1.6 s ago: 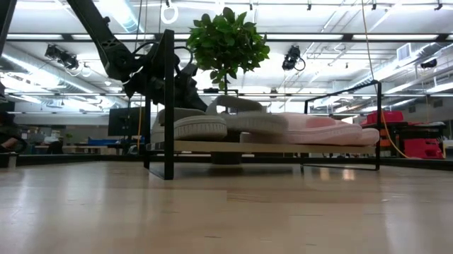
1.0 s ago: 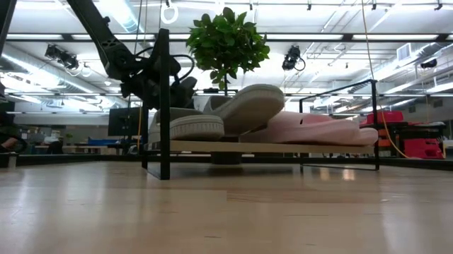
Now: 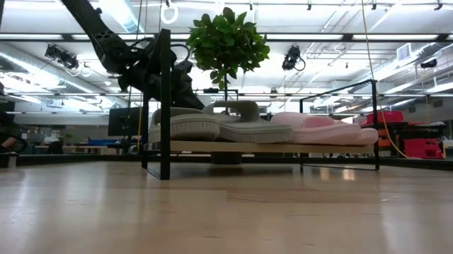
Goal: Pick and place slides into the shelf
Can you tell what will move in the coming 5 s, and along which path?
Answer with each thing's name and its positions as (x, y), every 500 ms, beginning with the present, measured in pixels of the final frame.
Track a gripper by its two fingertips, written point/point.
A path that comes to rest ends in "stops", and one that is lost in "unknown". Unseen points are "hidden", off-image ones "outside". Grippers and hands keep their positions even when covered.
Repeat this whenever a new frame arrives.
robot's left gripper: (205, 115)/(207, 111) (203, 113)/(205, 105) (201, 116)/(202, 112) (200, 118)/(203, 111) (199, 131)/(203, 123) (196, 132)/(197, 131) (195, 133)/(195, 132) (195, 117)/(199, 106) (183, 92)/(187, 76) (162, 45)/(162, 34) (148, 47)/(148, 43)
robot's right gripper: outside outside (248, 8)/(242, 15) (248, 7)/(242, 15) (247, 3)/(241, 11) (247, 3)/(241, 11) (247, 3)/(241, 11) (251, 5)/(244, 13) (252, 10)/(246, 17) (251, 21)/(247, 27) (261, 36)/(259, 38)

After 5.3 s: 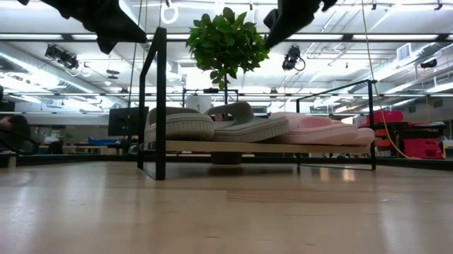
robot's left gripper: (146, 42)/(145, 38) (132, 48)/(131, 48) (117, 55)/(117, 55) (115, 42)/(115, 42) (120, 32)/(120, 32) (119, 61)/(119, 61) (116, 64)/(116, 64) (115, 62)/(114, 62) (115, 59)/(115, 59) (119, 66)/(118, 66) (118, 71)/(118, 71)
robot's right gripper: (265, 46)/(265, 46) (264, 83)/(263, 84) (255, 75)/(254, 75) (257, 70)/(257, 70) (257, 67)/(257, 67) (259, 68)/(259, 68) (287, 44)/(287, 44) (331, 26)/(331, 26) (350, 46)/(350, 46) (356, 58)/(356, 58) (358, 63)/(358, 63)

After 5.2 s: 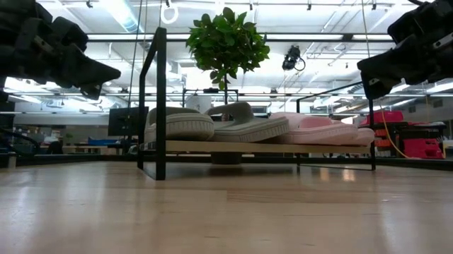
robot's left gripper: (119, 78)/(119, 77) (120, 80)/(119, 79) (120, 77)/(120, 77) (119, 65)/(118, 65) stops
robot's right gripper: (359, 66)/(359, 66) (360, 67)/(360, 67) (359, 67)/(358, 67) (349, 58)/(349, 58) stops

